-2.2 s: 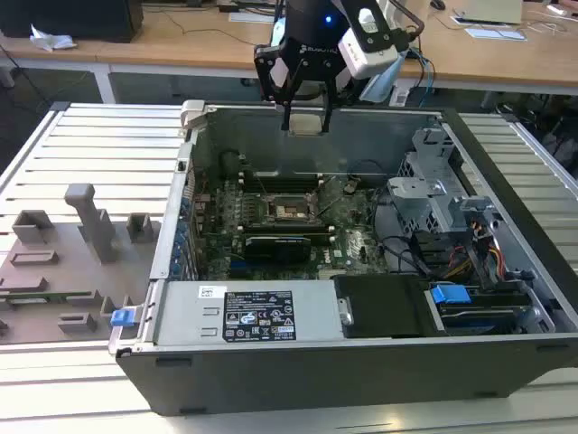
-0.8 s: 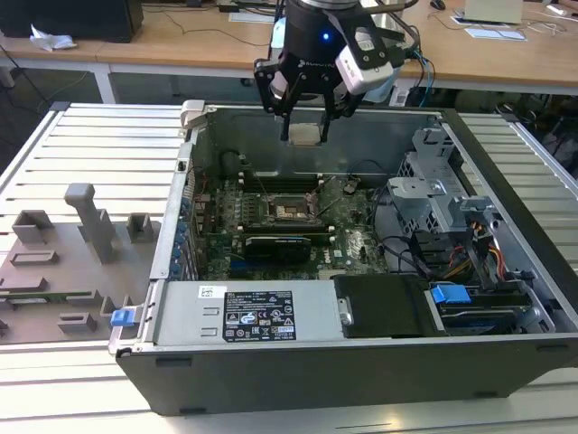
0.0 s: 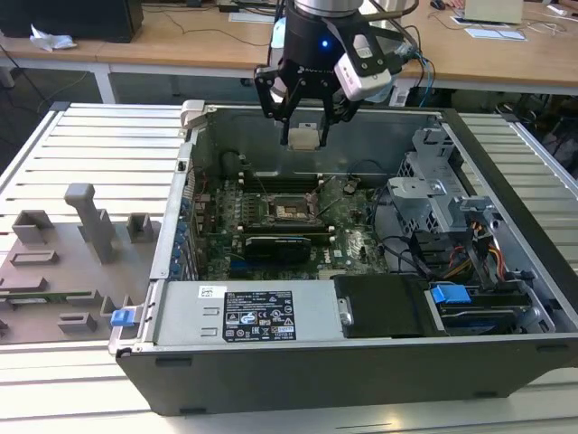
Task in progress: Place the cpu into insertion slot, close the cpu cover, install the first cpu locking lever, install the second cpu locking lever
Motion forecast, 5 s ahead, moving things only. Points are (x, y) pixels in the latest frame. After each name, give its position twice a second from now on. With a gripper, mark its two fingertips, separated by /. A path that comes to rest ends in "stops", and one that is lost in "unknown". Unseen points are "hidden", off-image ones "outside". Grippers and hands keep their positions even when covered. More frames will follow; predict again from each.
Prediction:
silver square CPU: (303, 139) (303, 144) (302, 146) (302, 150) (301, 154) (301, 159) (300, 164) (299, 170) (299, 174) (298, 178) (298, 182)
gripper: (319, 144)/(287, 143) (318, 148)/(287, 146) (318, 150)/(286, 149) (317, 153)/(286, 152) (316, 158)/(286, 157) (315, 164)/(285, 163) (314, 170)/(285, 169) (313, 174)/(284, 173) (312, 177)/(284, 176) (312, 182)/(283, 181) (311, 186)/(283, 186)

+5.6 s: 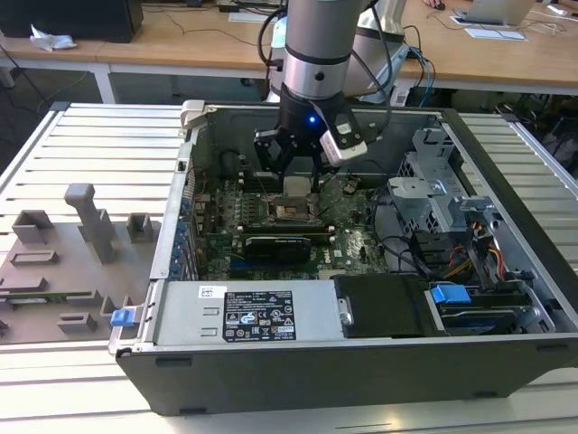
silver square CPU: (297, 187) (296, 191) (296, 194) (295, 197) stops
gripper: (310, 190)/(283, 189) (310, 194)/(282, 193) (309, 198)/(282, 197) (309, 200)/(282, 199) (309, 203)/(282, 202) stops

